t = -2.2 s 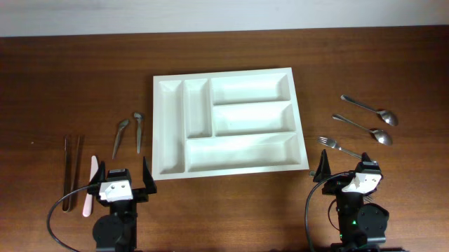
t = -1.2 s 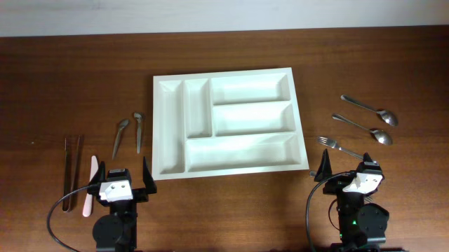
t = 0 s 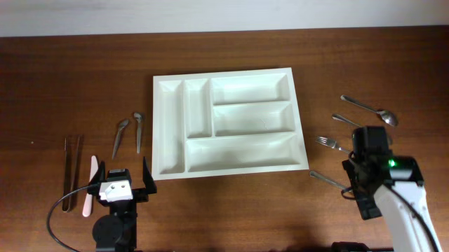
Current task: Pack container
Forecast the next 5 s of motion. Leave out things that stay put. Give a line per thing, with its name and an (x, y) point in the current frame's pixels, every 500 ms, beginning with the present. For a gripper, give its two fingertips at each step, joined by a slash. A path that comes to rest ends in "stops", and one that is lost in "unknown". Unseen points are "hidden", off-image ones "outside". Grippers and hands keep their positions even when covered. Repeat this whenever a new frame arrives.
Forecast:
metal fork: (342, 186) (342, 186) (342, 186) (342, 186) (342, 186) (342, 186) (342, 186) (341, 187) (342, 191) (356, 157) (301, 129)
robot's right gripper: (358, 173)/(372, 209) (355, 165)/(352, 198) (357, 169)/(352, 199) (346, 169)/(345, 200) (346, 170)/(343, 198) (347, 170)/(341, 198) (346, 179)/(337, 208) (344, 188)/(340, 198) (344, 193)/(344, 193) (358, 155)/(358, 155) (300, 120)/(300, 120)

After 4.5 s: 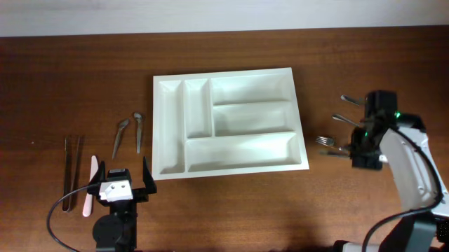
metal fork: (356, 157) (301, 129) (272, 124) (250, 125) stops
metal fork: (347, 151) hidden hidden hidden (347, 151) (347, 150) (346, 149) (345, 148) (346, 146) (347, 143) (297, 105)
robot's right gripper: (358, 155)/(358, 155) (300, 120)/(300, 120) (270, 123)/(270, 123) (264, 117)/(266, 127) (337, 117)/(341, 149) (350, 153)/(349, 182) (352, 148)/(347, 175) (350, 145)/(345, 172) (348, 156)/(348, 158) (349, 140)/(349, 140) (296, 104)/(296, 105)

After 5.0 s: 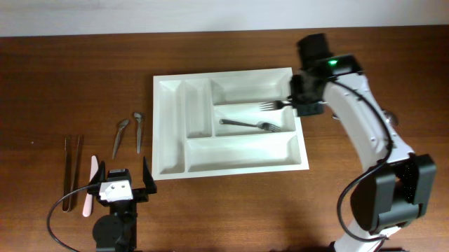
metal fork: (294, 103) (266, 117) (255, 122) stops
large metal spoon: (363, 129) (363, 129) (363, 129) (363, 129) (363, 129) (363, 129) (356, 118) (331, 78) (246, 91) (234, 91) (234, 91)
robot's right gripper: (292, 105)/(292, 105) (269, 114)/(270, 120) (312, 99)/(317, 130) (367, 102)/(365, 132) (364, 114)/(360, 140) (361, 119)/(356, 143) (358, 129)/(358, 129) (321, 75)/(321, 76) (259, 79)/(259, 82) (317, 63)/(321, 93) (350, 83)/(351, 110)

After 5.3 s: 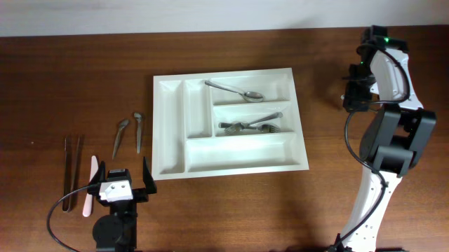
large metal spoon: (370, 110) (370, 110) (370, 110) (366, 105) (334, 76) (268, 82) (267, 87) (266, 91) stops
robot's right gripper: (355, 85)/(350, 111) (377, 93)/(369, 118) (370, 99)/(363, 122) (366, 110)/(366, 110) (321, 73)/(321, 74) (262, 81)/(263, 83) (259, 65)/(266, 91) (309, 49)/(319, 78) (303, 74)/(303, 75) (293, 78)/(294, 79) (287, 83)/(289, 85)

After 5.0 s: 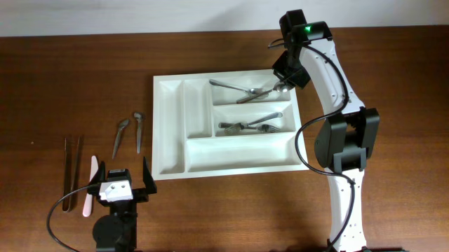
robot's left gripper: (104, 162)/(143, 158) (104, 162)/(143, 158) (104, 162)/(143, 158) (104, 162)/(143, 158) (104, 162)/(143, 158) (102, 161)/(141, 157) (104, 171)/(143, 167) (105, 174)/(144, 168) (104, 157)/(139, 150) (81, 175)/(113, 158) (46, 175)/(83, 162)
robot's right gripper: (287, 83)/(289, 85) (287, 84)/(290, 86) (284, 86)/(287, 87) (276, 86)/(281, 89) (334, 55)/(353, 73) (363, 69)/(392, 87) (365, 77)/(395, 94) stops

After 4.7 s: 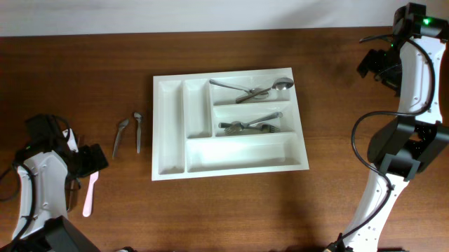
thin metal tongs: (71, 174) (71, 174) (71, 174) (71, 174) (71, 174) (71, 174) (71, 174) (67, 172) (67, 169) (68, 127) (160, 92)
robot's left gripper: (70, 180)/(103, 163) (47, 177)/(84, 166) (50, 181)/(85, 169) (56, 184)/(90, 173) (51, 189)/(85, 177) (50, 192)/(83, 179) (56, 190)/(83, 180) (65, 183)/(71, 181) (67, 181)/(71, 180) (54, 145)/(57, 144) (165, 86)/(168, 88)

